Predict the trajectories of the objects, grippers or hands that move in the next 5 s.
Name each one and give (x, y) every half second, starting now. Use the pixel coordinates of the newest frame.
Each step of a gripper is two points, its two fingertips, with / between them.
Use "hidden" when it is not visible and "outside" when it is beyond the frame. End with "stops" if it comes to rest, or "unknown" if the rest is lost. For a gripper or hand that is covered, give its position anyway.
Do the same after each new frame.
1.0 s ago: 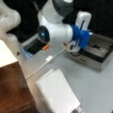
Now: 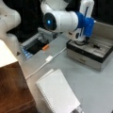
gray jewelry box lid: (97, 29) (98, 27) (99, 25) (100, 24) (101, 23) (102, 23) (103, 22) (104, 22) stops
gripper: (91, 21)/(92, 20) (93, 17)/(93, 16) (95, 14)/(96, 13) (98, 13)/(98, 11) (97, 18)/(101, 6) (98, 19)/(102, 4) (102, 17)/(107, 3) (104, 16)/(108, 2) (102, 16)/(107, 1) (93, 17)/(99, 2) (83, 24)/(91, 10)

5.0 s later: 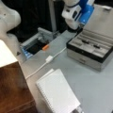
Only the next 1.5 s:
gripper: (83, 24)/(91, 10) (71, 38)/(81, 26) (64, 46)/(74, 36) (61, 48)/(70, 39)

